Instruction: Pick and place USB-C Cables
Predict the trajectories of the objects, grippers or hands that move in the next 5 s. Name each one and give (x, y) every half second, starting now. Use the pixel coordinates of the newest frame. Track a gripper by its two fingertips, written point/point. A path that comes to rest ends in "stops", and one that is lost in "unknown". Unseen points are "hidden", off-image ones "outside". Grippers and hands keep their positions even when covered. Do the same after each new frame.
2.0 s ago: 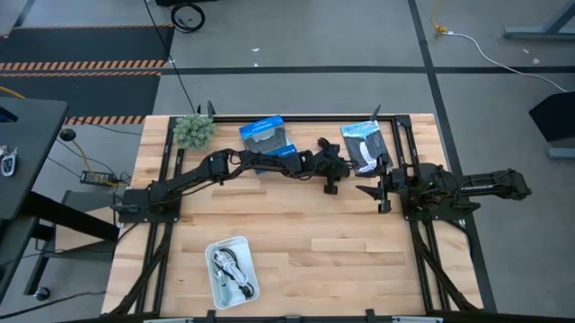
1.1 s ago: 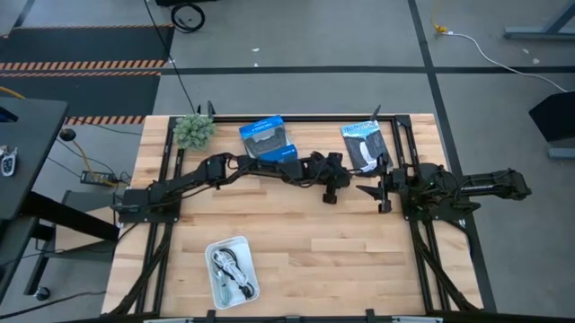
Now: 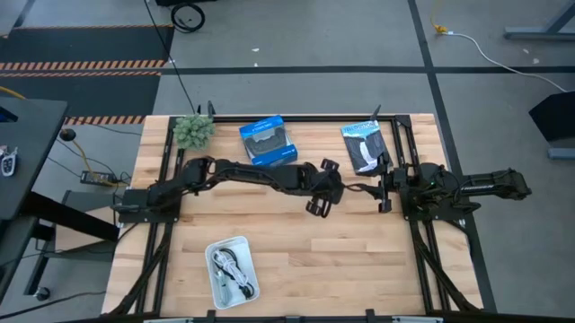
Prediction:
black cable bundle with red tie: (322, 179) (322, 179) (322, 179) (322, 179) (322, 179) (322, 179) (322, 181) (314, 193) (307, 205) (301, 214) hidden
robot's left gripper: (334, 189)/(334, 189) (327, 184)/(327, 184) (319, 186)/(317, 190) (319, 177)/(318, 188) (327, 176)/(326, 186) (333, 181)/(330, 190) (332, 186)/(329, 195) (330, 188)/(329, 190) (330, 196)/(329, 197) (304, 223)/(303, 224) (277, 262)/(276, 264)

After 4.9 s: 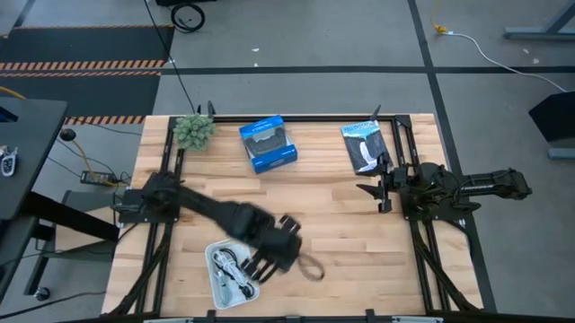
robot's left gripper: (283, 254)/(282, 255) (252, 271)/(251, 272) (240, 278)/(239, 279) (237, 289)/(236, 290) (235, 293)/(233, 294) (237, 290)/(235, 291) (243, 279)/(234, 286) (239, 256)/(232, 264) (237, 254)/(231, 261) (240, 245)/(235, 253) (239, 223)/(236, 232)

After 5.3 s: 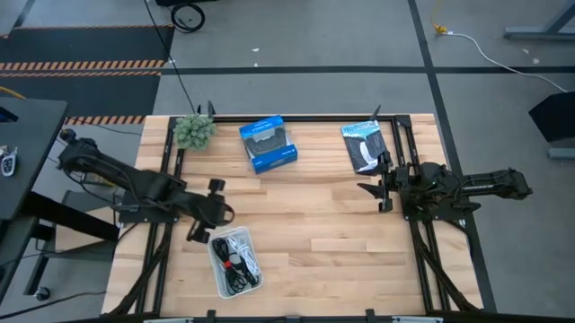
robot's left gripper: (234, 213)/(231, 222) (227, 200)/(225, 209) (228, 206)/(226, 215) (220, 201)/(217, 210) (214, 194)/(211, 203) (214, 196)/(211, 205) (222, 205)/(218, 213) stops

